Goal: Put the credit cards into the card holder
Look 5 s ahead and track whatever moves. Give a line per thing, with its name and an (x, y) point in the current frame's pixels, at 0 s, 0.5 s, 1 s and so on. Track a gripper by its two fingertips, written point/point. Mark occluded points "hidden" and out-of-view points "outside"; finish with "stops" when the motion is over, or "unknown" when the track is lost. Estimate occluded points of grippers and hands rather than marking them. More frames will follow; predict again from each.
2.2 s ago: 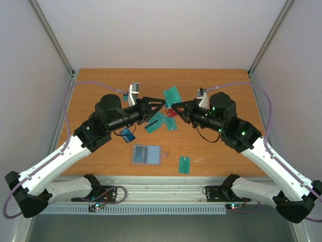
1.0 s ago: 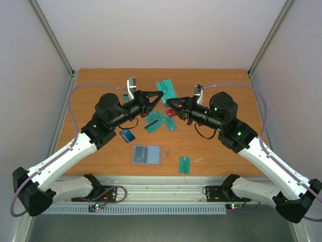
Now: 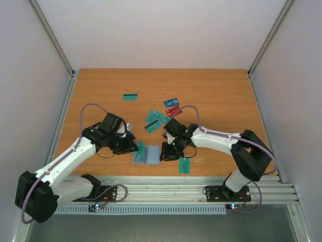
teal credit card: (140, 152) (141, 153) (143, 154) (142, 154) (144, 154) (145, 153) (146, 153) (147, 152) (148, 152) (149, 152) (151, 152)
robot's left gripper: (138, 149)/(138, 149) (140, 150)/(141, 150) (141, 151)/(141, 151) (140, 153)/(140, 153) (142, 152)/(142, 151) (143, 152)/(143, 152) (143, 152)/(143, 152) (144, 151)/(144, 151) (145, 150)/(145, 150) (146, 151)/(146, 151) (147, 152)/(147, 152)
robot's right gripper: (160, 160)/(164, 160) (162, 161)/(165, 161) (165, 154)/(168, 155) (165, 154)/(168, 155) (165, 154)/(168, 155) (164, 154)/(167, 155) (162, 153)/(165, 154) (162, 151)/(164, 152) stops

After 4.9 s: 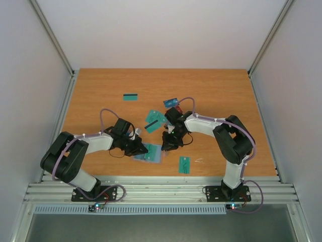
robot's left gripper: (147, 152)/(147, 151) (151, 153)/(152, 153) (152, 153)/(152, 153) (148, 155)/(153, 153) (140, 156)/(149, 153) (128, 145)/(138, 142) (126, 148)/(135, 145) (131, 149)/(139, 146) (131, 152)/(139, 149) (133, 148)/(139, 145) (130, 146)/(138, 143)
robot's right gripper: (162, 150)/(165, 150) (163, 152)/(164, 152) (163, 152)/(164, 152) (164, 151)/(165, 152) (163, 145)/(165, 145) (164, 149)/(173, 151) (161, 157)/(169, 159) (164, 157)/(165, 157) (166, 152)/(167, 152) stops

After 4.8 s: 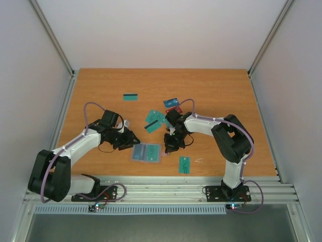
pink card holder with clear sleeves: (146, 152) (147, 152) (149, 151) (151, 150) (155, 151) (156, 152) stops
robot's left gripper: (133, 145)/(139, 142) (130, 148)/(138, 145) (133, 146)/(140, 143) (138, 143)/(144, 140) (147, 142)/(153, 139) (156, 145)/(162, 142) (158, 146)/(163, 144) (156, 146)/(158, 146) (156, 149)/(158, 148) stops
robot's right gripper: (166, 152)/(166, 152) (166, 151)/(166, 151) (165, 151)/(165, 151) (165, 151)/(165, 151) (165, 150)/(165, 151) (167, 149)/(167, 149) (167, 147)/(171, 147) (168, 147)/(170, 147) (169, 148)/(169, 148) (165, 146)/(165, 146) (162, 148)/(162, 148)

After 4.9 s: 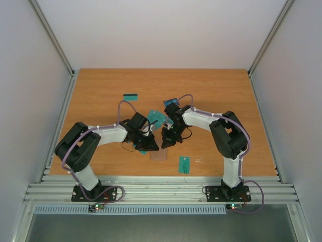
robot's left gripper: (157, 150)/(158, 149) (157, 150)/(159, 149) (157, 150)/(159, 150) (157, 150)/(159, 150) (157, 150)/(159, 150) (151, 147)/(158, 146) (125, 120)/(142, 120) (103, 116)/(122, 118) (97, 120)/(115, 121) (95, 111)/(113, 112) (96, 111)/(114, 111)
robot's right gripper: (162, 148)/(162, 148) (160, 148)/(161, 148) (160, 148)/(160, 148) (160, 149)/(161, 149) (161, 150)/(161, 150) (158, 145)/(169, 145) (182, 112)/(203, 111) (213, 121)/(234, 122) (210, 120)/(227, 120) (211, 112)/(228, 112) (211, 111)/(228, 112)

